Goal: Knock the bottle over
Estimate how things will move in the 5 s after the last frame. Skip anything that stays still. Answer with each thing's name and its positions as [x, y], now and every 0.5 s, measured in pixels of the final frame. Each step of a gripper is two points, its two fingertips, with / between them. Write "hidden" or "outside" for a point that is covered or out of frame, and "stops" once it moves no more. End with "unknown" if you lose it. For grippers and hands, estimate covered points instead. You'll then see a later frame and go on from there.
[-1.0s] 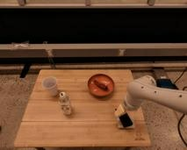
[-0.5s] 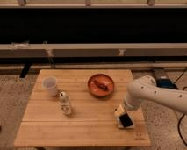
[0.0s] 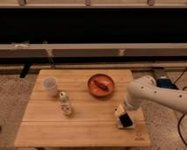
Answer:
robot's right gripper: [115, 115]/[133, 109] [115, 115]/[133, 109] [116, 115]/[133, 109] [114, 114]/[132, 107] [99, 112]/[117, 101] [77, 116]/[95, 100] [61, 116]/[79, 98] [47, 116]/[66, 98] [44, 110]/[62, 93] [50, 105]/[68, 89] [53, 102]/[70, 87]

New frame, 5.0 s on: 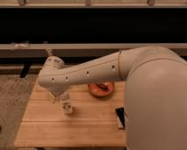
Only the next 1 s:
white plastic bottle: [66, 103] [75, 103] [84, 104]
robot's right gripper: [53, 102]/[70, 87] [57, 99]/[74, 85] [69, 94]/[84, 81]

